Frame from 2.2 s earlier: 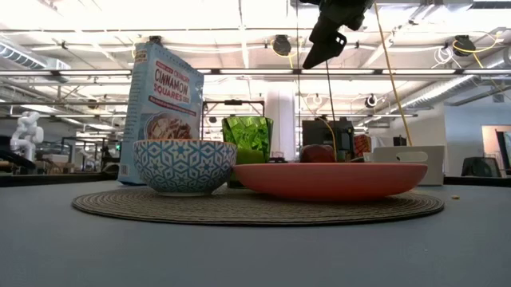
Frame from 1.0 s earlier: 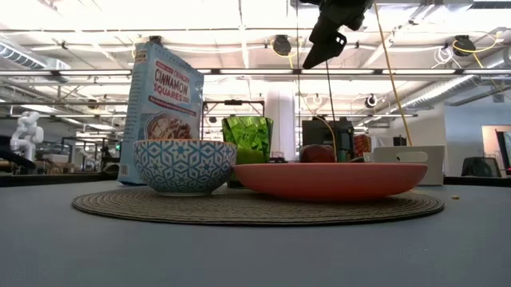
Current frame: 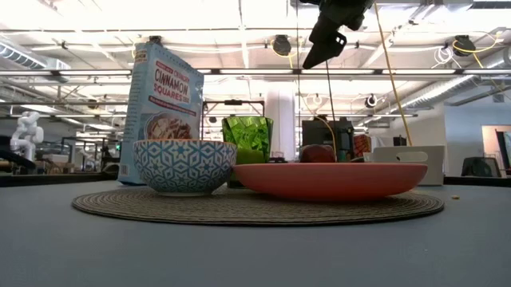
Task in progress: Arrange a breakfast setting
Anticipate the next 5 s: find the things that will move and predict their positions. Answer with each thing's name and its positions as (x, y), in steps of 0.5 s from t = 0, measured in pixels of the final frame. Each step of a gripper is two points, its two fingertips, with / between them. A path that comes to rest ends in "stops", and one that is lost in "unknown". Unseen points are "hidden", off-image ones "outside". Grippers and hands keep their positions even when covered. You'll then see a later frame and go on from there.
iridescent purple metal spoon: hidden hidden hidden hidden hidden (34, 29) (87, 77) (117, 140) (124, 163) (119, 175) (119, 177)
robot's left gripper: outside outside outside outside outside outside (38, 58)/(38, 58) (87, 144)/(87, 144) (105, 175)/(106, 175) (86, 185)/(91, 184) (92, 185)/(97, 184)

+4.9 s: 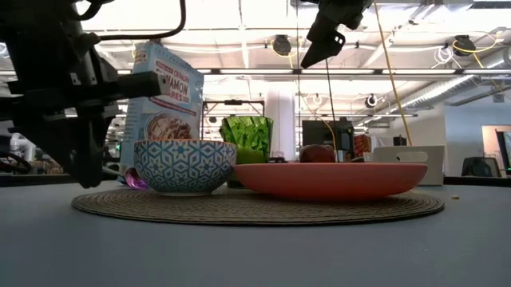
iridescent purple metal spoon: (119, 176) (121, 178) (115, 189) stops
robot's left gripper: (89, 185)/(95, 184) (92, 187)/(103, 185) (75, 191)/(93, 189) (54, 129)/(68, 126) (111, 26)/(115, 15) outside (105, 16)/(105, 10) (111, 26)/(110, 19) (111, 13)/(110, 7) (106, 17)/(109, 14) (112, 43)/(113, 41)
robot's right gripper: (312, 35)/(307, 62) (312, 35)/(307, 62) (312, 35)/(307, 62) (313, 34)/(307, 62) outside/(336, 13) outside outside outside outside outside outside

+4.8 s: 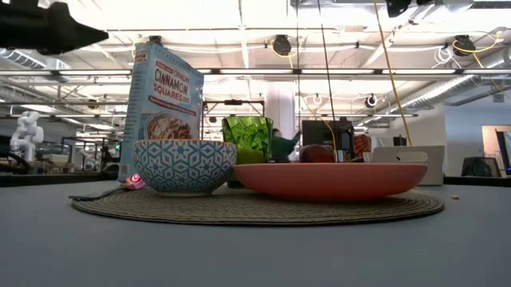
robot's left gripper: (106, 35)/(109, 33) (110, 43)/(110, 42) (95, 35)/(95, 35) (111, 27)/(111, 27) (133, 48)/(133, 48) (138, 74)/(138, 74) (133, 66)/(133, 66) stops
robot's right gripper: outside outside (355, 5)/(355, 5) (356, 4)/(356, 4) outside outside outside (392, 21)/(392, 21) (396, 38)/(396, 38) (396, 59)/(396, 59) (383, 99)/(383, 99)

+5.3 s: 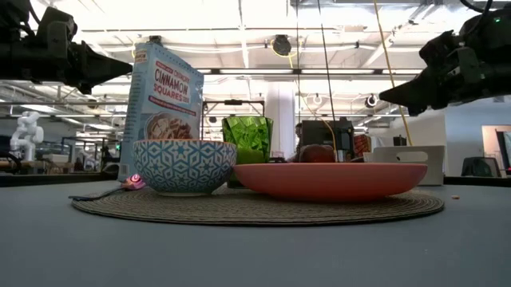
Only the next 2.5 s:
robot's right gripper: (384, 101)/(384, 101) (388, 90)/(388, 90) (408, 60)/(408, 60) (406, 66)/(406, 66) (402, 72)/(402, 72) (402, 73)/(402, 73)

